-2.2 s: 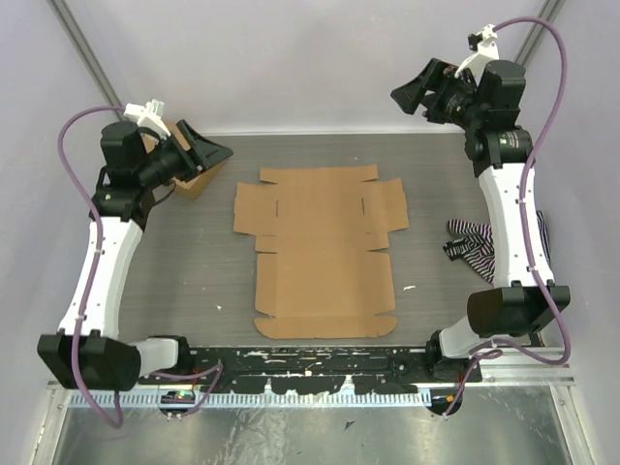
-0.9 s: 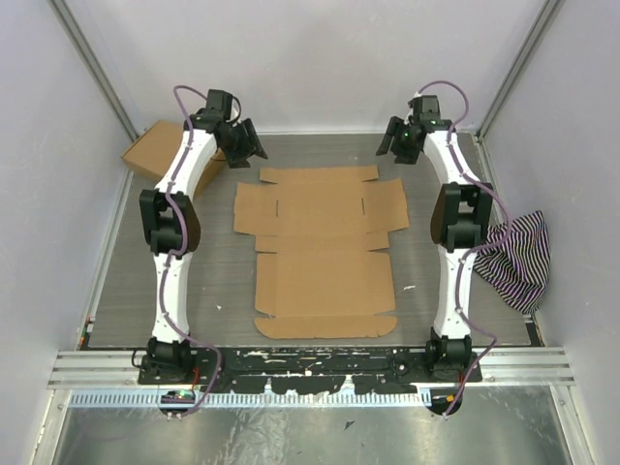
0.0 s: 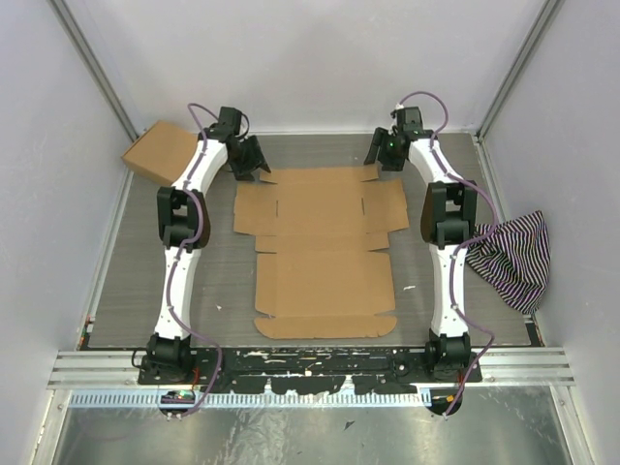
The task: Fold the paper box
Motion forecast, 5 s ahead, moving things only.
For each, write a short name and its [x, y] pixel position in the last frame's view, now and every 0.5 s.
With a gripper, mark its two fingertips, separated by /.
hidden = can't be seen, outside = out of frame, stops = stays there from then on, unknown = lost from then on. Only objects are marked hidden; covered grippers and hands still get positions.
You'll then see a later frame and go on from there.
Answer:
robot's left gripper: [253, 178]/[268, 171] [260, 175]/[270, 169] [268, 174]/[273, 171] [273, 179]/[279, 175] [274, 179]/[281, 176] [270, 173]/[278, 170] [273, 171]/[281, 168] [288, 174]/[295, 170] [289, 182]/[297, 178] [265, 173]/[278, 166] [244, 239]/[259, 231]
robot's right gripper: [364, 163]/[380, 168] [365, 168]/[375, 171] [363, 169]/[368, 170] [350, 175]/[358, 176] [348, 175]/[356, 176] [348, 174]/[357, 175] [346, 168]/[356, 169] [339, 172]/[349, 172] [336, 176]/[345, 177] [342, 161]/[362, 164] [368, 223]/[389, 227]

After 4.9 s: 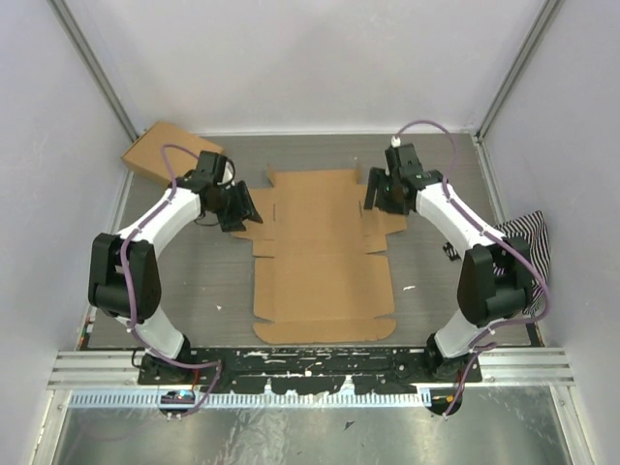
robot's left gripper: [246, 228]/[261, 220] [244, 249]/[259, 241] [247, 252]/[262, 244] [254, 253]/[268, 246] [264, 242]/[277, 236] [279, 239]/[292, 235] [287, 244]/[300, 239] [285, 223]/[299, 219] [260, 166]/[274, 162] [258, 172]/[269, 168] [268, 168]/[268, 168]
robot's right gripper: [365, 207]/[387, 211] [368, 243]/[391, 248] [369, 240]/[390, 246] [364, 242]/[384, 248] [362, 239]/[380, 245] [350, 230]/[368, 234] [336, 239]/[353, 241] [340, 230]/[358, 232] [364, 194]/[384, 198] stops

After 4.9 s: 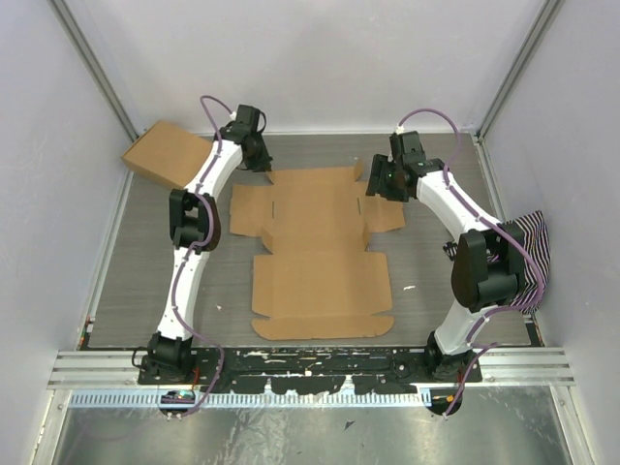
brown cardboard box blank: [320, 251] [320, 248] [315, 221] [316, 232] [316, 242] [316, 247] [323, 247] [312, 262] [315, 258] [329, 242] [325, 245]
robot's left gripper: [267, 169]/[268, 168] [265, 162]/[265, 162] [267, 140]/[267, 140] [275, 165]/[275, 165] [274, 164]/[274, 164] [274, 165]/[274, 165] [249, 154]/[266, 158] [251, 174]/[266, 177] [257, 177]/[272, 180] [263, 173]/[277, 176] [261, 187]/[273, 188]
robot's right gripper: [368, 194]/[387, 198] [367, 190]/[386, 194] [374, 176]/[394, 179] [383, 171]/[402, 174] [383, 184]/[398, 187] [387, 191]/[388, 191] [389, 192]/[389, 192] [384, 201]/[384, 201] [384, 194]/[384, 194] [378, 177]/[378, 177] [378, 183]/[378, 183]

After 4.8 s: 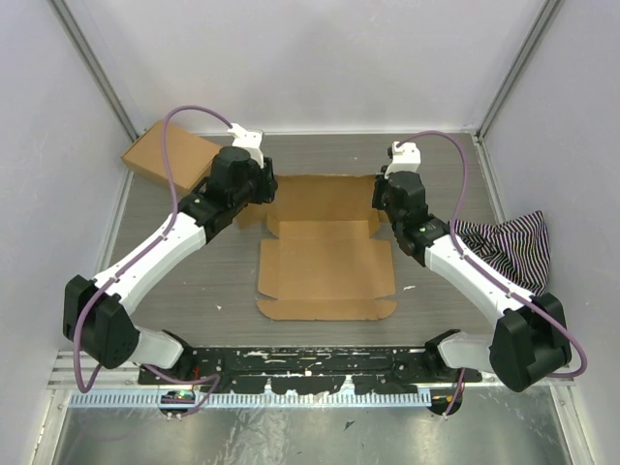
brown cardboard box blank: [325, 245] [325, 245] [320, 246] [314, 249] [310, 252] [306, 255] [302, 258] stops
robot's left gripper: [263, 182]/[276, 183] [262, 186]/[272, 187] [268, 183]/[268, 183] [260, 196]/[260, 196] [261, 196]/[261, 196] [260, 198]/[260, 198] stops
robot's right gripper: [378, 183]/[378, 183] [377, 183]/[377, 183] [372, 182]/[376, 182] [391, 176]/[410, 178] [408, 208]/[419, 210] [375, 215]/[385, 215] [360, 223]/[372, 219] [358, 223]/[374, 219] [352, 232]/[369, 227] [347, 230]/[365, 225] [345, 230]/[357, 227]

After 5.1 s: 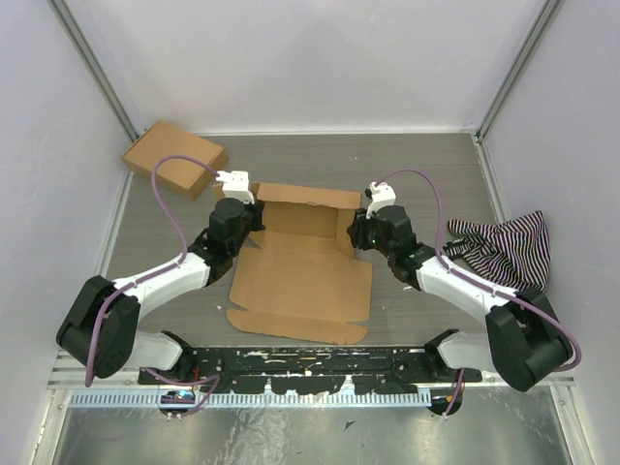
brown cardboard box blank: [301, 261] [305, 260] [311, 259] [330, 251] [334, 256] [336, 259] [344, 265] [342, 264] [336, 253] [329, 242] [324, 236]
robot's left gripper: [261, 203]/[261, 203] [261, 204]/[261, 204] [236, 207]/[254, 206] [203, 192]/[224, 186] [228, 199]/[242, 195] [248, 198]/[260, 197] [273, 219]/[282, 220] [262, 222]/[274, 224] [259, 221]/[273, 222] [244, 210]/[259, 209] [260, 236]/[272, 235]
robot's right gripper: [348, 229]/[357, 228] [362, 223]/[363, 224] [366, 222]/[367, 222] [392, 220]/[393, 220] [388, 219]/[389, 219] [388, 218]/[389, 217] [387, 219]/[387, 219] [387, 218]/[388, 218] [379, 209]/[379, 209] [376, 197]/[377, 197] [374, 193]/[374, 193]

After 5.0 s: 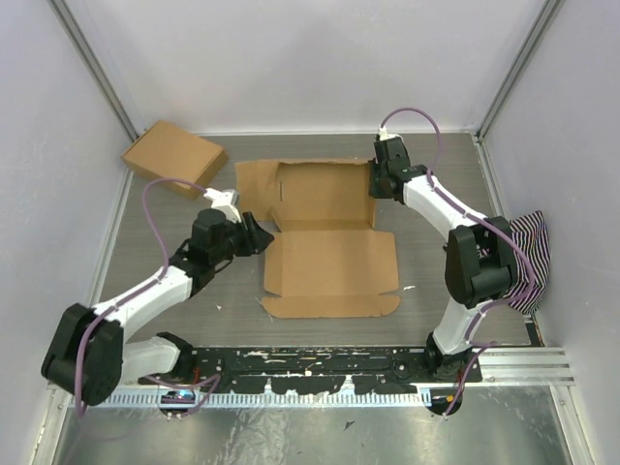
robot's left gripper: [260, 236]/[272, 236] [274, 255]/[285, 255] [268, 258]/[282, 257] [226, 195]/[244, 190] [220, 197]/[233, 192] [217, 192]/[231, 187] [219, 195]/[231, 189] [242, 190]/[252, 187] [256, 201]/[262, 199] [275, 201]/[282, 201] [270, 203]/[282, 203]

